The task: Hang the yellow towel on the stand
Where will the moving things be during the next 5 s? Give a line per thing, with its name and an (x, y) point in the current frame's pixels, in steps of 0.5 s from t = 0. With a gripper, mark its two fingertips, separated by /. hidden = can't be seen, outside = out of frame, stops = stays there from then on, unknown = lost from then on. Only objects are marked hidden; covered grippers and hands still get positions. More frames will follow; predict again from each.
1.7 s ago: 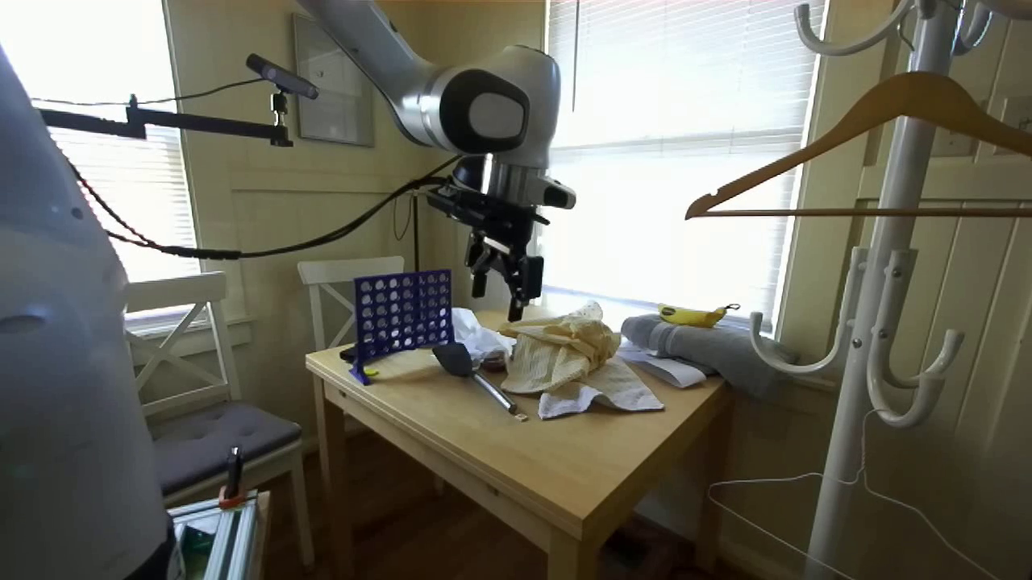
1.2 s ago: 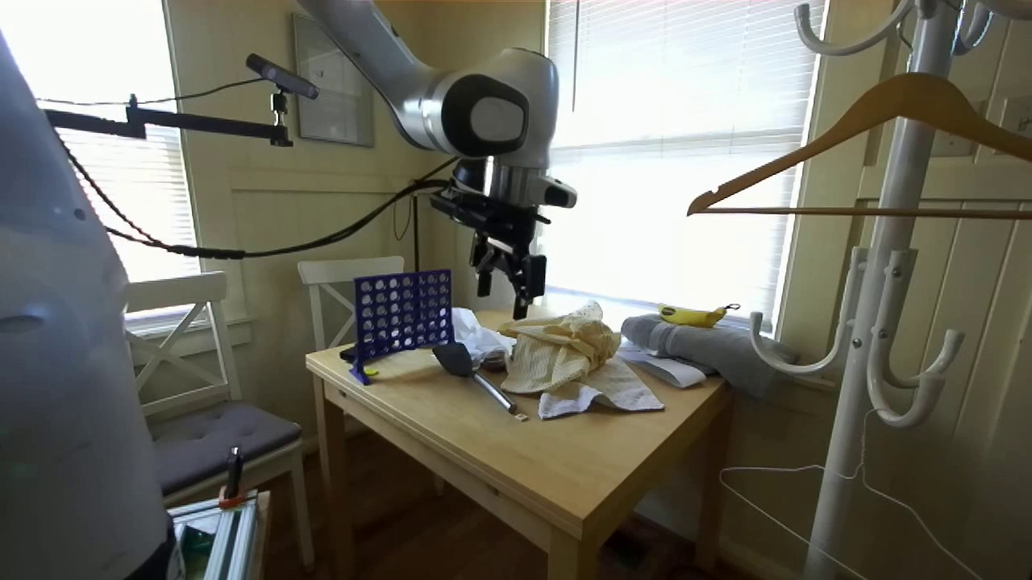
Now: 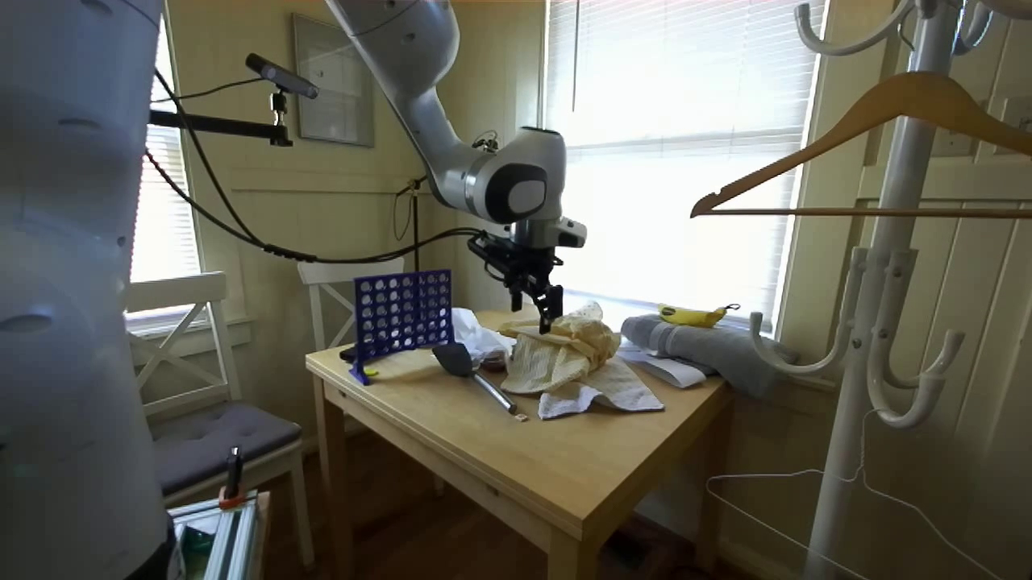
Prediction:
gripper: (545, 332)/(519, 312) (545, 358)/(524, 335) (539, 370)/(521, 345) (534, 382)/(519, 356) (535, 392)/(521, 365) (542, 396)/(528, 370) (544, 395)/(530, 369) (542, 387)/(527, 360) (532, 387)/(519, 359) (529, 397)/(516, 370) (538, 397)/(528, 378)

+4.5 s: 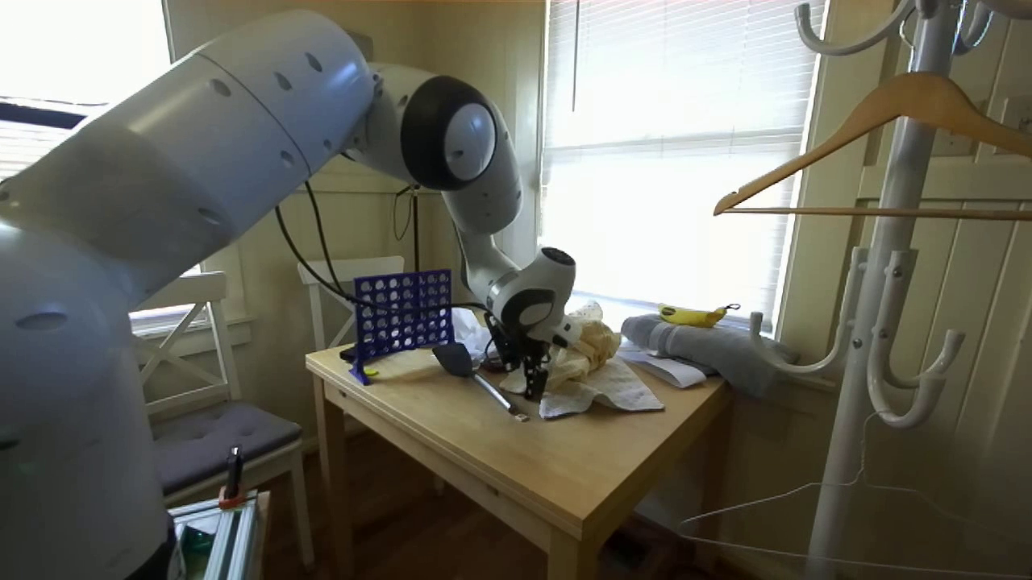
yellow towel: (560, 353) (560, 353) (560, 352) (564, 350) (569, 348) (571, 346) (630, 326) (652, 305) (643, 275) (647, 260) (667, 217)
white textured cloth: (600, 387) (600, 387) (600, 387) (600, 387) (601, 389) (603, 393) (629, 421) (637, 431) stops
gripper: (528, 396)/(516, 369) (538, 397)/(528, 378) (535, 390)/(532, 384) (539, 372)/(539, 371) (578, 330)/(578, 330) (577, 321)/(576, 321) (648, 262)/(647, 262) (670, 193)/(669, 193) (661, 128)/(660, 128) (662, 53)/(661, 54) (679, 44)/(678, 45)

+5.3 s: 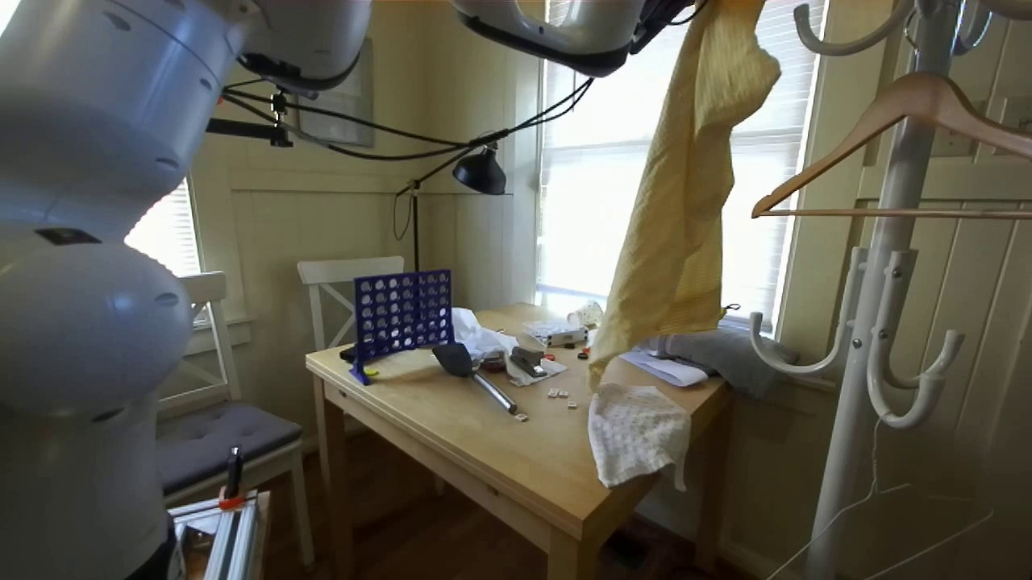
yellow towel: (684, 177) (737, 185) (733, 189) (726, 193) (739, 190) (754, 206) (755, 216) (760, 205) (778, 195) (788, 192) (791, 192)

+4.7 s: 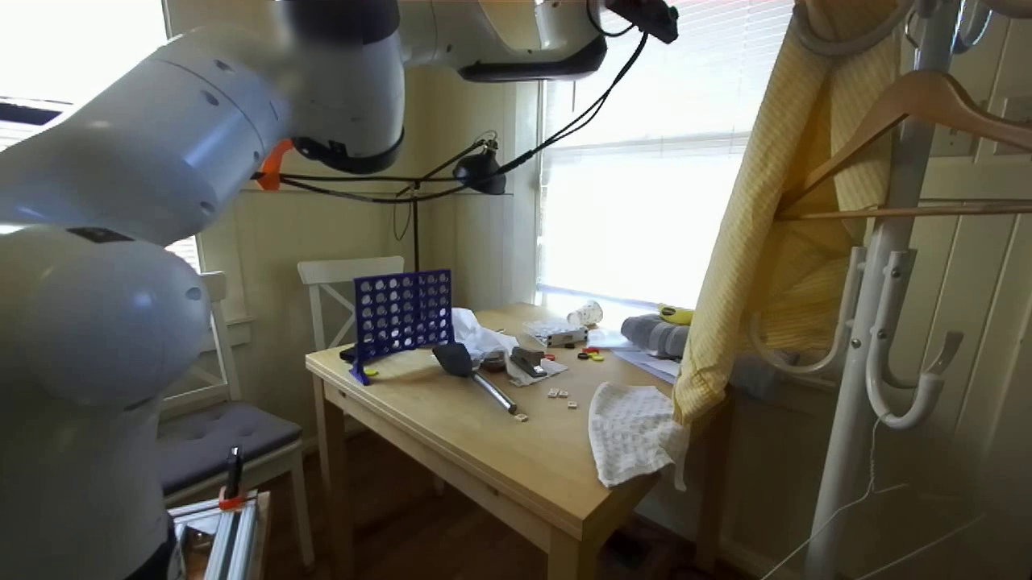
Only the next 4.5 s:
yellow towel: (792, 190) (789, 193) (769, 187) (779, 196) (801, 195) (791, 190) (773, 174) (776, 164) (808, 165) (803, 171)
wooden clothes hanger: (929, 145) (912, 145) (901, 142) (911, 141) (926, 141) (915, 140) (897, 137) (904, 135) (944, 141) (926, 151)
white coat stand: (879, 287) (867, 285) (858, 285) (866, 286) (875, 286) (866, 285) (851, 283) (852, 283) (881, 287) (877, 287)
gripper: outside outside (726, 16)/(727, 17) (746, 88)/(747, 89) (775, 167)/(776, 168) (763, 248)/(763, 249) (726, 302)/(726, 302) (742, 325)/(742, 328) (777, 212)/(769, 230) (731, 110)/(712, 127)

